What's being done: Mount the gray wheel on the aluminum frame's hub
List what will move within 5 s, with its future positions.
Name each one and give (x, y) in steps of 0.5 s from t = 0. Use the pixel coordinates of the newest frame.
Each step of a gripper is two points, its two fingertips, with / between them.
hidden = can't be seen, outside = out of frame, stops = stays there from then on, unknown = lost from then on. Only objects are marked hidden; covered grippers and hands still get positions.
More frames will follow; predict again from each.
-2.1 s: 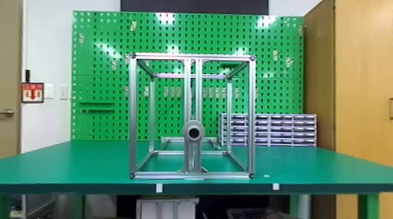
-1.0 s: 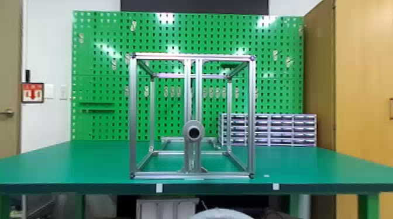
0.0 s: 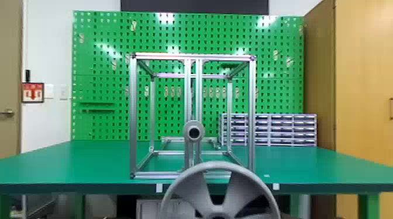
gray five-spoke wheel: (219, 218) (215, 198) (204, 177) (195, 163) (195, 157) (195, 151) (197, 148) (197, 144) (193, 139) (195, 137) (196, 135)
robot's left gripper: outside (125, 195)/(159, 202) (132, 182)/(162, 185) (141, 172)/(168, 174) (139, 159)/(166, 161) (142, 153)/(161, 155) (140, 154)/(157, 154) (138, 147)/(158, 148) (140, 137)/(160, 139) (135, 134)/(154, 135) (137, 135)/(155, 135)
robot's right gripper: outside (264, 202)/(268, 203) (251, 178)/(256, 179) (245, 167)/(250, 168) (244, 161)/(248, 162) (243, 156)/(247, 157) (246, 157)/(251, 158) (246, 151)/(251, 152) (238, 148)/(243, 149) (240, 145)/(245, 146) (238, 147)/(242, 148)

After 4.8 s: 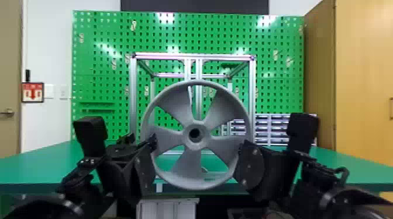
robot's left gripper: (136, 134)/(155, 135) (137, 135)/(155, 136) (136, 133)/(154, 133) (138, 132)/(156, 132) (139, 128)/(156, 129) (138, 129)/(156, 130) (139, 127)/(157, 129) (138, 127)/(155, 128) (138, 126)/(155, 128) (138, 128)/(155, 129) (133, 128)/(158, 131)
robot's right gripper: (239, 146)/(243, 147) (240, 146)/(244, 147) (239, 146)/(243, 147) (235, 148)/(239, 149) (233, 144)/(237, 145) (233, 144)/(237, 145) (233, 145)/(237, 146) (233, 145)/(237, 146) (232, 145)/(236, 146) (233, 145)/(237, 146) (229, 144)/(246, 150)

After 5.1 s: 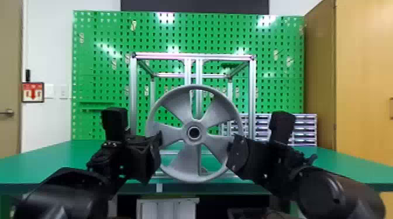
robot's left gripper: (131, 129)/(159, 132) (127, 130)/(160, 133) (125, 126)/(159, 129) (106, 128)/(144, 131) (88, 154)/(128, 157) (74, 188)/(117, 191) outside outside outside outside outside
robot's right gripper: (228, 144)/(248, 151) (226, 144)/(255, 154) (227, 140)/(258, 150) (241, 144)/(273, 156) (254, 165)/(288, 177) (262, 205)/(300, 215) outside outside outside outside outside

